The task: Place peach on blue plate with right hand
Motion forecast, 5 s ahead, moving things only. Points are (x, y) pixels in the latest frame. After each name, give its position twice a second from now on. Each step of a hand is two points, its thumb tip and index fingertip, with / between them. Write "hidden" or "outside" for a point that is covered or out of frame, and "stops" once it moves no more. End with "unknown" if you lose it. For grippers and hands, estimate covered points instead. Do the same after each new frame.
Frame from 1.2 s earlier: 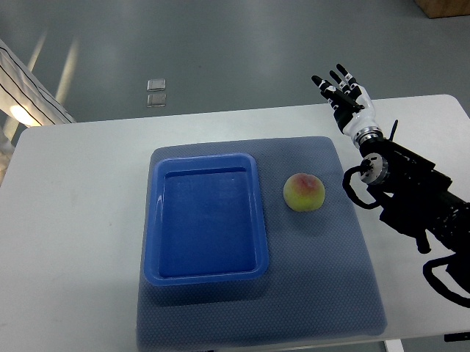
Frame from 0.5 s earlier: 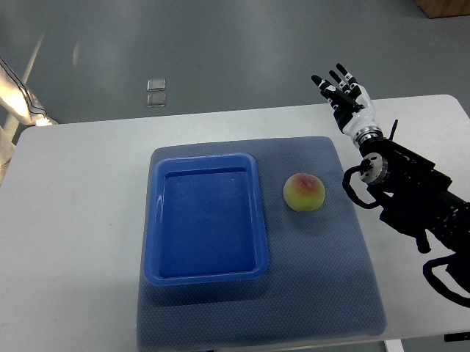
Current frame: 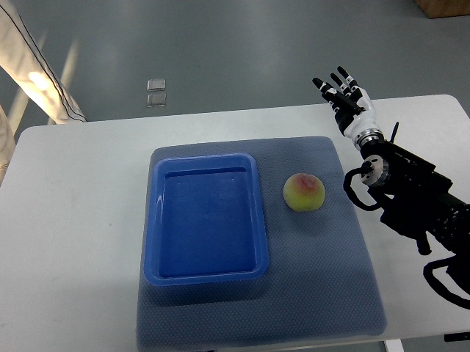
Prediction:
yellow-red peach: (304, 192) (304, 192) (304, 192) (304, 192) (304, 192) (304, 192) (304, 192) (304, 192) (304, 193) (296, 164) (238, 183)
right robot hand: (323, 93)/(314, 80) (319, 100)/(310, 86) (300, 83)/(311, 69) (300, 112)/(289, 83) (313, 150)/(272, 110) (339, 175)/(287, 150) (332, 200)/(282, 177) (326, 206)/(279, 183) (321, 211)/(278, 190) (311, 183)/(270, 162) (256, 201)/(213, 181)

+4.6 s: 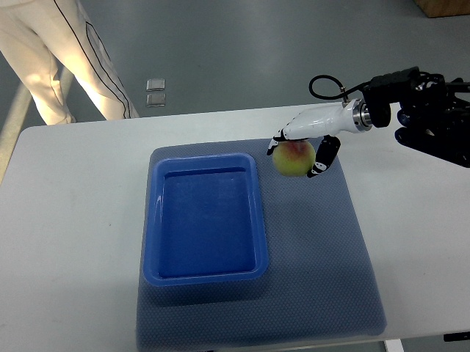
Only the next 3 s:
yellow-red peach: (294, 157) (225, 190) (202, 204) (204, 209) stops
right robot hand: (309, 176)/(268, 154) (243, 207)/(199, 188) (224, 218)/(174, 197) (217, 202)/(165, 171) (227, 157)/(200, 110) (287, 105)/(293, 83) (304, 106)/(319, 98)

